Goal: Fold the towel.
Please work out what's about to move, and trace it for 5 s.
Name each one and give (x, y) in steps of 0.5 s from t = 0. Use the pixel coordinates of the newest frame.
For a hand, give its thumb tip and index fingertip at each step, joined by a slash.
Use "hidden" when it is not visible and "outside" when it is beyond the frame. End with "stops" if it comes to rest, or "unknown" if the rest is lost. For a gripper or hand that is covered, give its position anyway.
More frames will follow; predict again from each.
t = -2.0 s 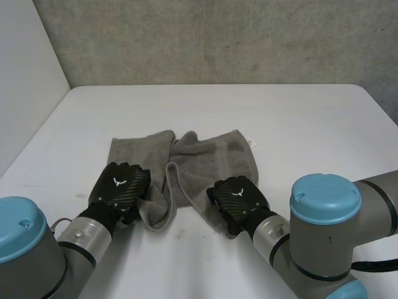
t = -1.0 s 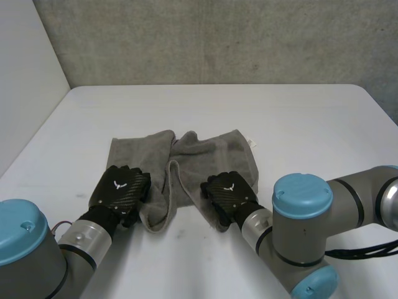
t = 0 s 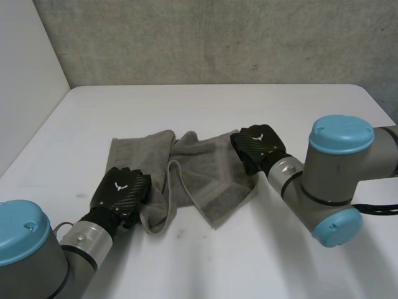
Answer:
gray towel: (182, 174) (182, 174) (179, 172) (176, 169) (173, 166) (193, 151) (212, 136) (204, 112) (201, 150) (202, 163) (202, 163)
left robot hand: (136, 214)/(145, 194) (136, 214)/(145, 194) (135, 213)/(145, 193) (135, 213)/(144, 193) (135, 212)/(144, 192) (125, 166)/(133, 149) (116, 119)/(121, 105) (96, 101)/(99, 89) (108, 183)/(113, 169) (117, 202)/(124, 188) (114, 199)/(120, 185)
right robot hand: (250, 173)/(236, 148) (224, 224)/(203, 194) (229, 199)/(212, 174) (234, 174)/(221, 154) (239, 149)/(230, 134) (275, 119)/(267, 105) (312, 88)/(304, 75) (330, 74)/(322, 62) (310, 158)/(302, 149) (312, 192)/(300, 176) (314, 206)/(293, 182)

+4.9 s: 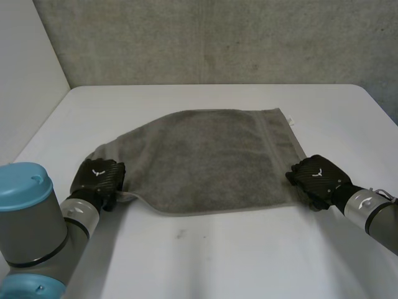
gray towel: (202, 163) (202, 163) (203, 162) (204, 162) (206, 161) (210, 164) (213, 133) (209, 109) (203, 89) (203, 102) (217, 160)
left robot hand: (114, 199)/(119, 186) (114, 197)/(120, 184) (114, 194)/(120, 181) (116, 198)/(121, 183) (117, 202)/(122, 185) (113, 214)/(118, 199) (51, 130)/(58, 112) (58, 104)/(64, 87) (86, 99)/(90, 84) (116, 129)/(119, 117) (100, 188)/(107, 171)
right robot hand: (313, 206)/(292, 183) (315, 206)/(295, 181) (309, 188)/(293, 169) (320, 180)/(307, 164) (332, 173)/(321, 159) (343, 173)/(332, 159) (388, 94)/(380, 78) (370, 79)/(362, 64) (334, 86)/(327, 70) (301, 121)/(292, 107) (337, 180)/(324, 169)

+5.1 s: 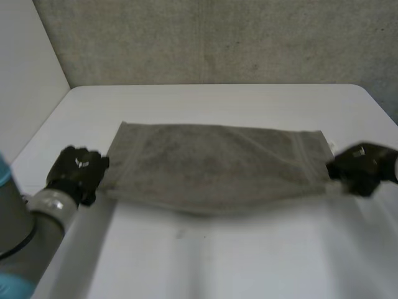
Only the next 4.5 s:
gray towel: (219, 167) (225, 183) (226, 178) (227, 172) (228, 167) (229, 167) (239, 167) (246, 170) (215, 171) (215, 172)
left robot hand: (94, 194)/(101, 176) (114, 162)/(121, 149) (116, 151)/(125, 129) (119, 140)/(130, 108) (122, 129)/(134, 87) (113, 171)/(120, 112) (113, 180)/(117, 120) (111, 184)/(114, 124) (109, 183)/(113, 124) (121, 181)/(128, 120)
right robot hand: (347, 188)/(333, 176) (331, 181)/(318, 168) (338, 158)/(324, 133) (344, 135)/(330, 99) (350, 111)/(336, 64) (348, 190)/(324, 150) (355, 165)/(344, 150) (287, 138)/(275, 124) (178, 202)/(160, 188) (283, 209)/(257, 171)

